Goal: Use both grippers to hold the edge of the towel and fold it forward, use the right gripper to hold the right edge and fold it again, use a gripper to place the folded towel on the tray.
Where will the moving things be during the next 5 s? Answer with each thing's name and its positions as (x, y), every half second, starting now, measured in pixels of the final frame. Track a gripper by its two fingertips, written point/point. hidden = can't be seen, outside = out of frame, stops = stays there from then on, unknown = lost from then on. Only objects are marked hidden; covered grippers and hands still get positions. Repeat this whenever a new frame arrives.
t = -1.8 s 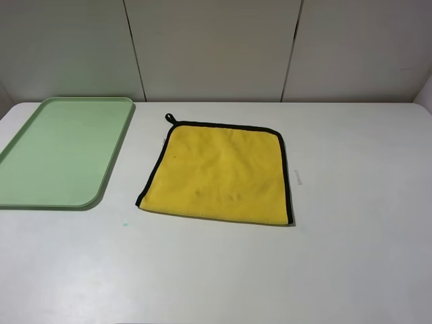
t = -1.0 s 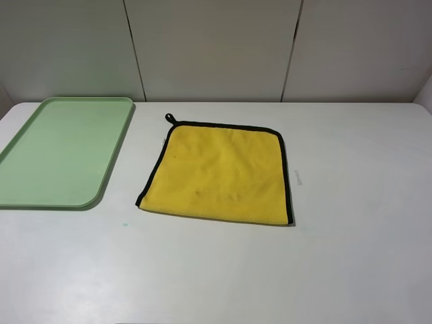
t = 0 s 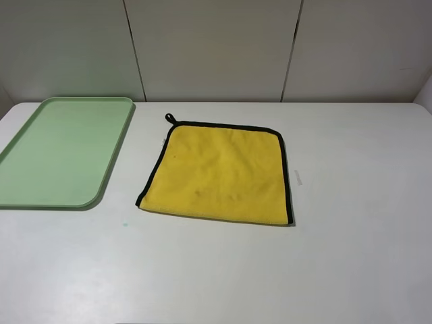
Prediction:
left gripper: outside outside outside outside (8, 216)/(0, 145) (36, 197)/(28, 125) (66, 193)/(63, 128) (115, 207)/(118, 147) (136, 210)/(142, 155) (148, 209)/(157, 160) (156, 209)/(166, 163)
right gripper: outside outside outside outside (343, 198)/(377, 138) (329, 195)/(348, 127) (310, 196)/(322, 136) (300, 201)/(310, 147) (297, 199)/(308, 146) (296, 196)/(307, 143) (288, 201)/(300, 148)

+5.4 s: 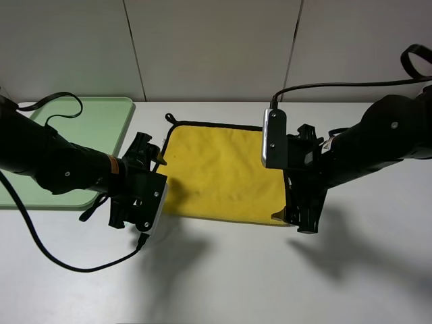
left gripper: (156, 209)/(166, 163) (156, 209)/(166, 163) (156, 209)/(166, 163) (155, 210)/(165, 166) (155, 211)/(164, 173) (153, 209)/(160, 184) (153, 206)/(156, 194) (153, 203)/(155, 197) (153, 203)/(155, 197) (153, 200)/(155, 194) (153, 195)/(155, 189)
right gripper: (272, 217)/(284, 164) (271, 230)/(280, 181) (270, 231)/(278, 184) (268, 227)/(277, 183) (267, 225)/(275, 184) (267, 224)/(271, 194) (269, 223)/(270, 202) (269, 223)/(271, 206) (269, 222)/(270, 207) (269, 219)/(270, 207) (268, 214)/(269, 206)

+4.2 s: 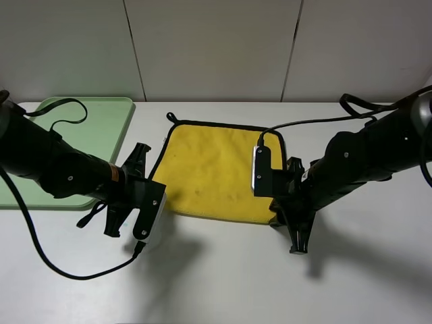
yellow towel with black trim: (220, 173) (219, 171) (218, 169) (218, 168) (219, 167) (214, 173) (211, 175) (214, 187) stops
left gripper: (153, 203)/(155, 197) (153, 198)/(155, 192) (153, 193)/(155, 188) (146, 182)/(148, 177) (134, 168)/(136, 162) (117, 157)/(118, 151) (113, 153)/(114, 148) (134, 166)/(135, 161) (148, 172)/(149, 166) (156, 171)/(158, 166) (160, 168)/(161, 162)
right gripper: (269, 222)/(270, 208) (268, 217)/(269, 206) (268, 213)/(269, 205) (277, 207)/(278, 201) (292, 201)/(294, 195) (309, 189)/(311, 183) (310, 182)/(312, 176) (301, 186)/(303, 180) (290, 185)/(292, 179) (282, 179)/(284, 174) (281, 170)/(283, 164)

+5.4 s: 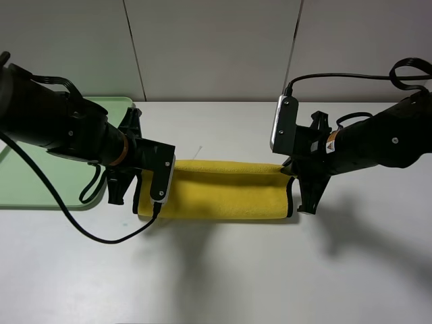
left gripper: (160, 167)/(161, 162) (157, 183)/(164, 150) (157, 186)/(164, 147) (156, 188)/(164, 145) (156, 188)/(163, 145) (156, 188)/(163, 144) (155, 188)/(161, 144) stops
right gripper: (280, 171)/(282, 165) (281, 171)/(282, 165) (271, 181)/(276, 151) (263, 187)/(271, 142) (261, 188)/(269, 140) (261, 187)/(274, 142) (281, 168)/(316, 128) outside outside outside outside

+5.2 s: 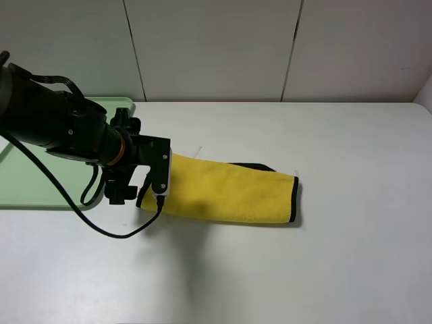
yellow towel with black trim: (219, 190) (219, 190) (219, 190) (219, 190) (219, 190) (219, 190) (220, 190) (224, 190) (233, 188) (232, 187) (219, 185)
left gripper: (156, 187)/(159, 143) (157, 186)/(157, 142) (159, 185)/(134, 151) (160, 160)/(120, 138) (171, 161)/(124, 155) (176, 184)/(132, 174) (179, 189)/(135, 179) (182, 192)/(141, 183) (186, 187)/(154, 181) (178, 182)/(168, 180) (166, 175)/(160, 174)

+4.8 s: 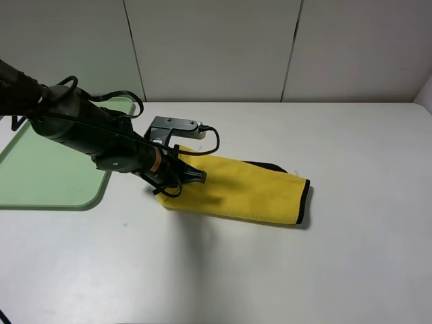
yellow towel with black trim: (232, 187) (190, 181) (147, 172) (149, 167) (167, 171) (181, 176) (184, 177) (186, 178) (187, 178) stops
left gripper: (177, 181)/(171, 180) (144, 164)/(138, 163) (109, 142)/(103, 141) (126, 133)/(120, 131) (165, 144)/(159, 142) (198, 164)/(193, 162) (211, 176)/(193, 167) (220, 183)/(180, 166) (207, 181)/(163, 167) (193, 178)/(146, 168) (186, 182)/(139, 175)

